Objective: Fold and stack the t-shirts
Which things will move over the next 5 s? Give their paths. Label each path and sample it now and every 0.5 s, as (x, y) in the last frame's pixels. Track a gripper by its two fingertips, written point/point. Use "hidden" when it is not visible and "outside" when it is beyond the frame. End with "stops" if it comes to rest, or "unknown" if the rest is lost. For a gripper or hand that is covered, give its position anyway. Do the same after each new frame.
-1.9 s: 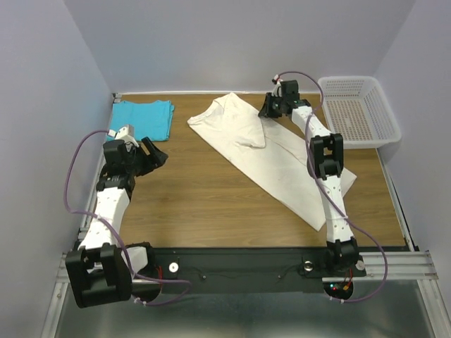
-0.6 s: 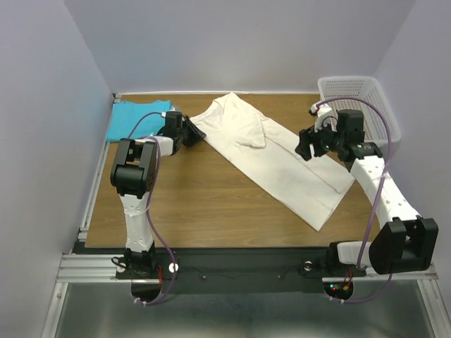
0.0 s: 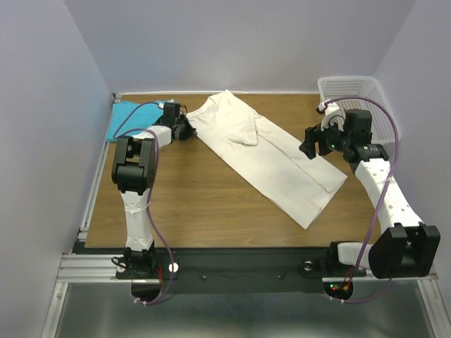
white t-shirt: (265, 156) (259, 154) (254, 153) stops
robot's left gripper: (196, 133)/(196, 133) (184, 130)/(189, 127) (170, 115)/(185, 112) (232, 171)/(245, 184) (278, 206)/(284, 225) (284, 211)/(288, 230) (286, 214)/(288, 232) (288, 215)/(290, 227) (290, 220)/(290, 220) (287, 221)/(287, 221) (286, 223)/(286, 223)
robot's right gripper: (300, 146)/(315, 138) (300, 146)/(316, 138) (306, 149)/(327, 139) (325, 167)/(345, 162) (325, 177)/(341, 175) (322, 178)/(337, 176) (321, 178)/(335, 176) (321, 180)/(335, 178) (321, 182)/(335, 180) (322, 181)/(335, 182) (324, 177)/(335, 179)

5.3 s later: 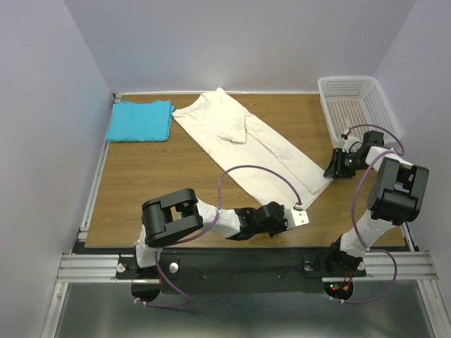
white t-shirt: (254, 153) (254, 153) (254, 152) (251, 148) (244, 142) (240, 139) (237, 136) (237, 135) (236, 133) stops
robot's left gripper: (287, 223)/(287, 223) (287, 224)/(287, 224) (289, 221)/(289, 221) (284, 205)/(284, 205) (276, 187)/(276, 187) (248, 161)/(248, 161) (230, 153)/(230, 153) (224, 148)/(224, 148) (220, 147)/(220, 147) (216, 140)/(216, 140) (214, 141)/(214, 141)
robot's right gripper: (324, 176)/(330, 177) (326, 179)/(326, 179) (328, 172)/(328, 172) (327, 157)/(327, 157) (308, 138)/(308, 138) (283, 119)/(283, 119) (264, 113)/(264, 113) (260, 113)/(260, 113) (256, 105)/(256, 105) (255, 102)/(255, 102) (253, 110)/(253, 110)

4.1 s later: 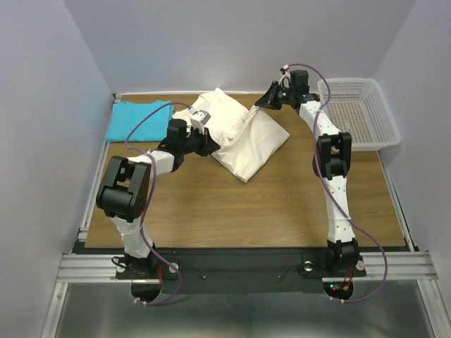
white t-shirt: (235, 132) (235, 132) (234, 132) (234, 132) (234, 132) (234, 132) (234, 132) (234, 132) (234, 135) (241, 163) (246, 182)
robot's left gripper: (219, 146)/(219, 146) (216, 141)/(216, 141) (214, 141)/(214, 141) (206, 140)/(208, 140) (195, 136)/(202, 135) (193, 146)/(202, 145) (238, 174)/(249, 179) (243, 173)/(252, 181) (244, 177)/(244, 177) (256, 224)/(256, 224) (241, 235)/(246, 240)
robot's right gripper: (255, 104)/(255, 104) (255, 104)/(255, 104) (252, 109)/(253, 109) (246, 99)/(254, 103) (247, 104)/(254, 108) (262, 119)/(271, 113) (302, 138)/(313, 132) (310, 146)/(322, 142) (309, 149)/(320, 145) (311, 171)/(316, 156) (309, 213)/(303, 195)

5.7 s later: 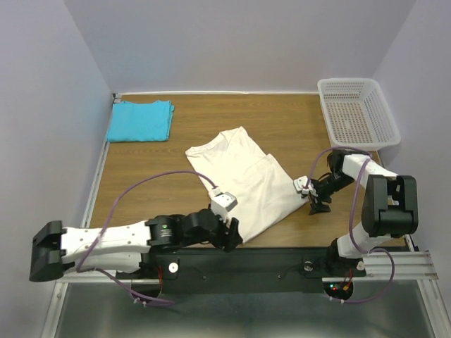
white t-shirt: (246, 182) (246, 182) (246, 182) (246, 182) (245, 182) (245, 182) (249, 177) (254, 173) (260, 173) stops
robot's left gripper: (228, 229)/(242, 239) (243, 234)/(254, 249) (246, 235)/(254, 247) (249, 239)/(249, 239) (249, 239)/(249, 239) (250, 240)/(250, 240) (246, 224)/(246, 224) (242, 208)/(242, 208) (233, 190)/(233, 190) (229, 177)/(229, 177) (231, 174)/(231, 174)
robot's right gripper: (309, 214)/(302, 199) (308, 213)/(302, 199) (308, 212)/(302, 198) (307, 211)/(301, 198) (306, 208)/(301, 198) (303, 198)/(303, 198) (300, 178)/(300, 178) (302, 157)/(302, 157) (307, 152)/(307, 152) (306, 151)/(306, 151) (304, 145)/(304, 145)

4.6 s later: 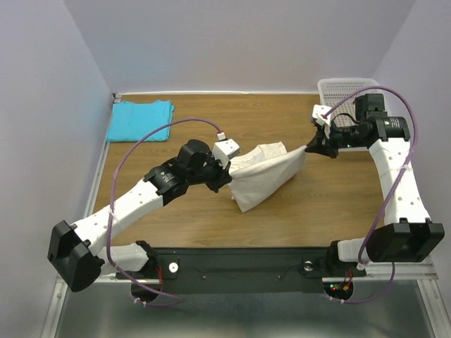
robot's left gripper: (231, 179)/(231, 179) (231, 172)/(231, 172) (234, 170)/(234, 170) (238, 193)/(238, 193) (239, 200)/(239, 200) (245, 187)/(245, 187) (235, 175)/(235, 175) (230, 166)/(230, 166) (228, 158)/(228, 158) (226, 154)/(226, 154) (224, 150)/(224, 150)
robot's right gripper: (305, 149)/(305, 149) (303, 144)/(303, 144) (303, 149)/(303, 149) (308, 164)/(308, 164) (308, 178)/(308, 178) (306, 173)/(306, 173) (303, 160)/(303, 160) (300, 152)/(300, 152) (298, 146)/(298, 146) (295, 142)/(295, 142) (293, 138)/(293, 138)

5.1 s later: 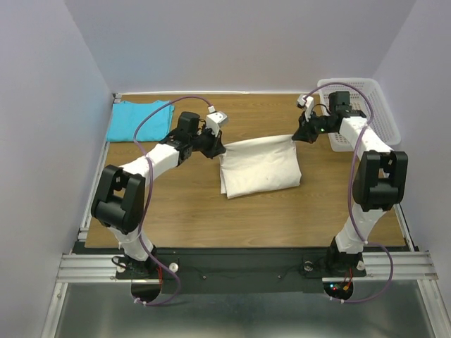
robot's left gripper: (224, 150)/(224, 150) (224, 149)/(224, 149) (223, 145)/(226, 146) (211, 128)/(220, 132) (228, 141)/(231, 142) (226, 151)/(229, 152) (208, 140)/(216, 141) (206, 182)/(210, 181) (218, 190)/(221, 190) (223, 187)/(227, 187) (212, 183)/(226, 181)
robot's right gripper: (293, 138)/(293, 138) (291, 139)/(291, 139) (291, 137)/(292, 136) (294, 126)/(298, 124) (281, 141)/(281, 141) (288, 143)/(288, 143) (294, 138)/(297, 137) (299, 166)/(305, 163) (307, 168)/(313, 166) stops

